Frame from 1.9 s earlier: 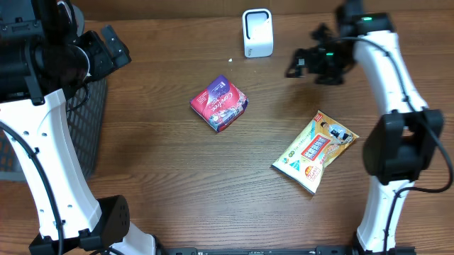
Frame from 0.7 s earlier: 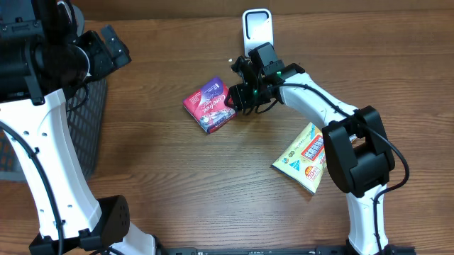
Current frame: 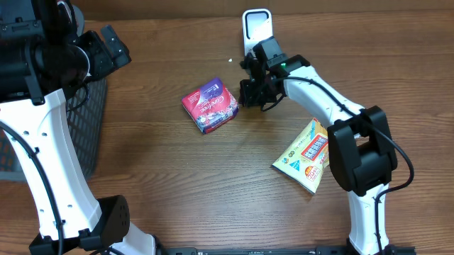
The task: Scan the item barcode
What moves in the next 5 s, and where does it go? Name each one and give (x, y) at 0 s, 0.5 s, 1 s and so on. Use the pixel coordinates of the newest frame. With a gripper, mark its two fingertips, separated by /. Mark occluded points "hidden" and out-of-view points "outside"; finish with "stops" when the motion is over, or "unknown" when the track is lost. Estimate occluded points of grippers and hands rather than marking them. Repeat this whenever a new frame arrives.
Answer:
pink and purple Carefree pack: (210, 106) (210, 106) (210, 106) (210, 106) (210, 106) (212, 107) (219, 112) (221, 113) (203, 102) (179, 94) (169, 100)
robot's left gripper: (84, 79)/(123, 53) (84, 79)/(123, 53) (129, 74)/(165, 52) (178, 101)/(214, 89) (192, 103)/(221, 94) (179, 99)/(208, 92) (189, 109)/(216, 102) (206, 117)/(218, 113) (193, 95)/(204, 93) (148, 82)/(158, 80) (152, 100)/(160, 100)
robot's right gripper: (242, 102)/(242, 102) (264, 85)/(291, 93) (274, 82)/(300, 93) (273, 78)/(299, 90) (273, 78)/(299, 90) (270, 78)/(296, 89) (262, 82)/(288, 90) stops

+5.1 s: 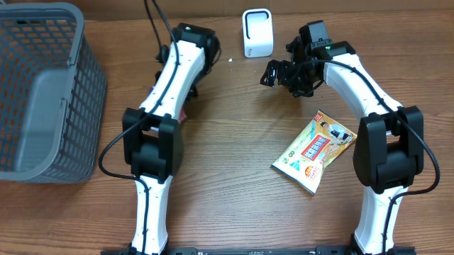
pink and purple Carefree pack: (168, 101) (209, 123) (207, 120) (205, 116) (207, 113) (211, 110) (217, 108) (225, 107) (232, 107) stops
robot's left gripper: (156, 102)/(164, 102) (198, 114)/(205, 114) (178, 108)/(184, 107) (189, 110)/(195, 108) (192, 101)/(198, 99) (210, 98)/(233, 91) (213, 94)/(236, 86) (187, 90)/(205, 83) (200, 108)/(201, 108) (201, 122)/(202, 122) (178, 108)/(201, 100)
robot's right gripper: (262, 83)/(289, 90) (263, 83)/(290, 90) (257, 88)/(260, 89) (219, 109)/(220, 110) (223, 108)/(224, 108) (218, 115)/(221, 117) (253, 96)/(261, 102) (249, 90)/(266, 98) (242, 98)/(249, 100) (256, 103)/(262, 104) (254, 95)/(278, 101)

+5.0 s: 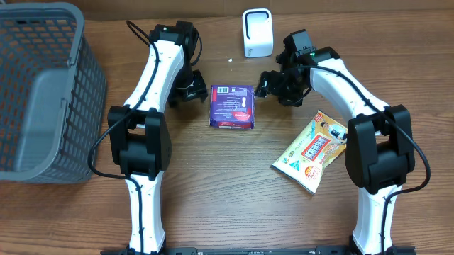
pink and purple Carefree pack: (232, 107) (232, 107) (233, 107) (237, 105) (240, 104) (254, 98) (273, 80) (274, 49) (269, 49) hidden hidden
robot's left gripper: (178, 108)/(201, 100) (174, 106)/(204, 95) (172, 106)/(201, 94) (168, 107)/(198, 95) (168, 108)/(197, 95) (168, 107)/(198, 95) (195, 100)/(223, 90) (188, 102)/(217, 93) (184, 104)/(214, 94) stops
robot's right gripper: (254, 95)/(278, 101) (241, 100)/(265, 105) (241, 106)/(257, 114) (234, 113)/(244, 119) (239, 115)/(240, 115) (270, 102)/(271, 102) (282, 94)/(283, 93) (287, 61)/(289, 60) (282, 47)/(283, 47) (255, 101)/(270, 84) (236, 118)/(261, 95)

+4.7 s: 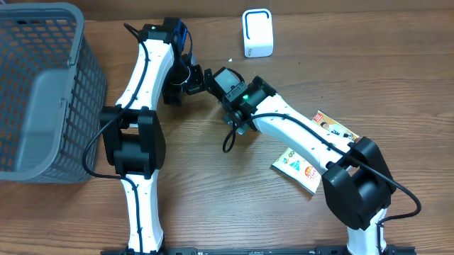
pink and purple Carefree pack: hidden hidden (238, 118) (238, 118) (238, 118) (238, 116) (239, 111) (240, 106) (243, 64) (258, 15) (259, 13)
robot's left gripper: (182, 104)/(212, 94) (181, 104)/(211, 94) (173, 104)/(202, 92) (169, 104)/(198, 92) stops
robot's right gripper: (242, 118)/(263, 92) (241, 95)/(270, 78) (251, 92)/(279, 84) (263, 86)/(285, 85) (254, 105)/(270, 104) (252, 111)/(267, 109) (256, 108)/(259, 108) (259, 104)/(259, 104) (261, 54)/(261, 54) (284, 15)/(284, 15) (279, 20)/(279, 20)

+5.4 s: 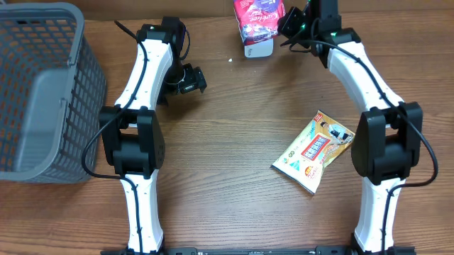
pink and purple Carefree pack: (259, 17) (372, 36) (440, 47) hidden (453, 91) (453, 91) (453, 91) hidden hidden hidden hidden
robot's left gripper: (169, 103)/(198, 92) (169, 103)/(198, 91) (169, 103)/(198, 91) (169, 103)/(198, 91) (169, 103)/(198, 91) (169, 103)/(198, 91) (173, 96)/(201, 83) (220, 126)/(250, 114) (265, 145)/(299, 144) (273, 159)/(303, 157) (276, 155)/(305, 153)
robot's right gripper: (282, 21)/(282, 21) (379, 11)/(379, 11) outside outside outside (412, 45)/(426, 77) (348, 54)/(377, 72) (366, 43)/(397, 60) stops

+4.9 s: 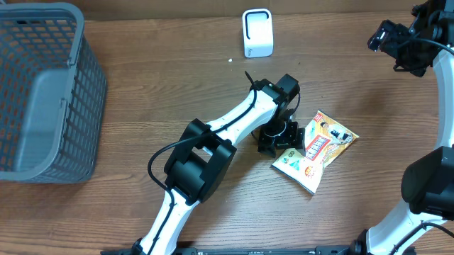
yellow printed wipes packet: (315, 151) (316, 151) (316, 150) (316, 150) (316, 150) (316, 150) (314, 151) (313, 149) (311, 140) (309, 131) (308, 133)
robot's left gripper: (276, 156)/(301, 153) (287, 154)/(302, 153) (290, 156)/(290, 156) (262, 149)/(292, 148) (256, 146)/(288, 145) (255, 145)/(288, 145) (255, 145)/(288, 145) (254, 146)/(287, 145) (258, 145)/(291, 145) (274, 138)/(307, 137) (276, 142)/(308, 138)
robot's right gripper: (369, 43)/(400, 61) (369, 43)/(400, 61) (369, 43)/(400, 61) (369, 43)/(400, 61) (361, 63)/(391, 81) (332, 112)/(352, 127) (322, 121)/(336, 132) (323, 127)/(323, 127) (338, 100)/(338, 100) (335, 116)/(335, 116) (335, 122)/(339, 127)

